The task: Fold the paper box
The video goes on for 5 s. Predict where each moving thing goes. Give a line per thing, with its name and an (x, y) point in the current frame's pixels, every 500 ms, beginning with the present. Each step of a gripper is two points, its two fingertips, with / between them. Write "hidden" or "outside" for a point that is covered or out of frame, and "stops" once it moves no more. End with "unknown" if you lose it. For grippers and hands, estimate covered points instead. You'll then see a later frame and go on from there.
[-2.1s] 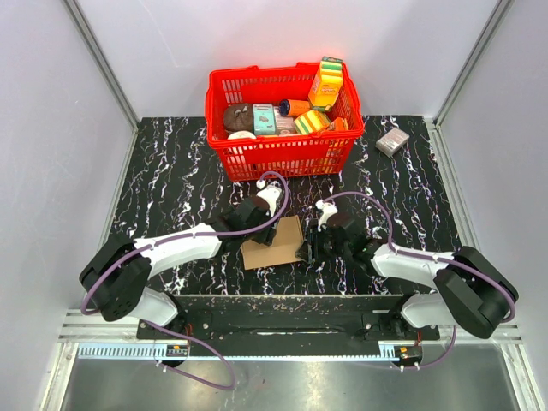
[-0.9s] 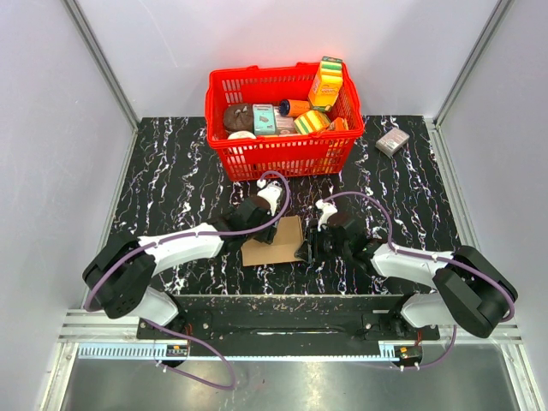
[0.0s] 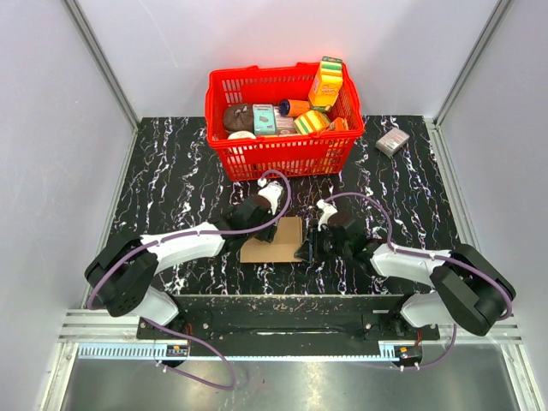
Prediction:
right gripper: (294, 255)/(307, 230) (293, 255)/(307, 230) (293, 255)/(307, 230) (294, 254)/(308, 230) (295, 253)/(309, 230) (296, 253)/(309, 230) (297, 252)/(310, 230) (298, 251)/(311, 231) (298, 249)/(312, 232) stops

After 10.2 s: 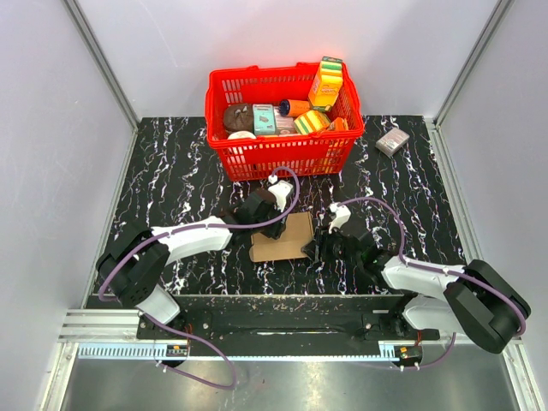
left gripper: (274, 239)/(278, 239) (274, 239)/(278, 239) (274, 239)/(278, 239) (274, 239)/(278, 239) (274, 239)/(278, 239) (274, 240)/(278, 240) (271, 244)/(277, 244) (243, 249)/(260, 251) (238, 254)/(259, 259) (240, 259)/(263, 267) (242, 270)/(262, 275)
right gripper: (301, 249)/(318, 229) (304, 250)/(319, 231) (305, 250)/(319, 232) (305, 250)/(319, 232) (304, 249)/(319, 231) (306, 248)/(322, 232) (316, 244)/(334, 231) stops

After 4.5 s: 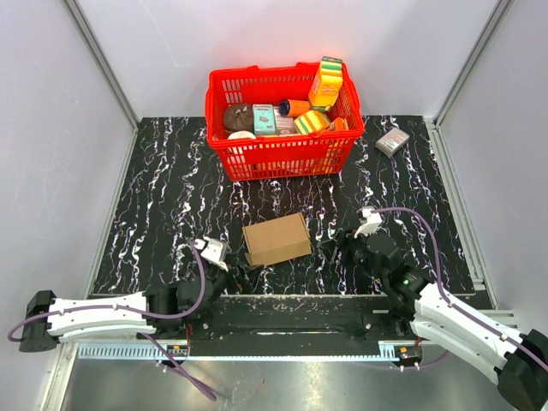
brown cardboard box: (277, 241) (277, 241) (277, 241) (277, 241) (277, 240) (277, 239) (278, 239) (280, 237) (284, 235) (286, 237) (289, 241)
left gripper: (241, 259)/(263, 267) (242, 271)/(262, 276) (242, 270)/(262, 273) (233, 257)/(252, 265) (240, 250)/(258, 261) (245, 248)/(264, 261) (246, 243)/(264, 258) (250, 239)/(267, 253) (253, 238)/(269, 253) (253, 237)/(269, 253) (255, 237)/(272, 258)
right gripper: (318, 246)/(337, 232) (318, 246)/(337, 232) (318, 246)/(337, 231) (313, 240)/(329, 223) (306, 230)/(318, 212) (300, 224)/(311, 205) (296, 222)/(307, 202) (292, 223)/(306, 202) (294, 225)/(309, 203) (299, 227)/(314, 206) (303, 230)/(321, 210)

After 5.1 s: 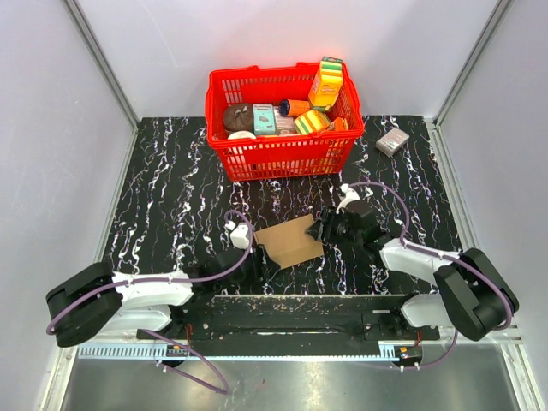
left gripper: (255, 237)/(272, 259) (258, 237)/(280, 259) (260, 228)/(266, 229) (270, 233)/(279, 230) (279, 238)/(292, 232) (283, 240)/(296, 232) stops
right gripper: (305, 231)/(323, 212) (309, 229)/(330, 210) (322, 242)/(348, 225) (316, 247)/(345, 231) (310, 252)/(341, 237) (306, 247)/(340, 236) (311, 245)/(345, 236) stops

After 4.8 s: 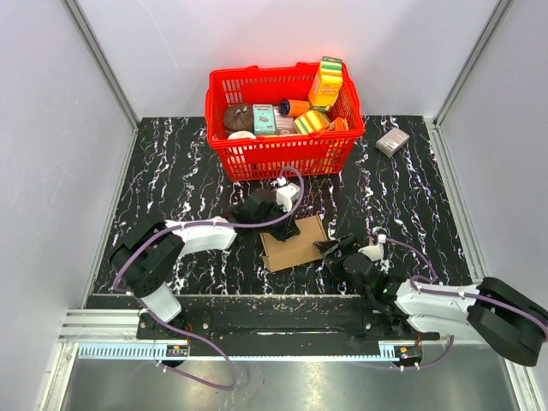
left gripper: (284, 240)/(300, 233) (284, 239)/(299, 231) (285, 238)/(300, 231) (285, 238)/(301, 231) (286, 237)/(301, 231) (277, 238)/(290, 232) (261, 240)/(271, 236) (245, 242)/(251, 240) (245, 241)/(250, 239) (251, 239)/(255, 236) (256, 237)/(261, 234)
right gripper: (313, 244)/(348, 235) (309, 238)/(345, 232) (311, 239)/(347, 233) (313, 240)/(350, 233) (316, 240)/(353, 234) (323, 236)/(353, 230) (333, 229)/(352, 223) (343, 221)/(350, 216) (344, 223)/(348, 214) (341, 229)/(347, 214) (338, 235)/(346, 214)

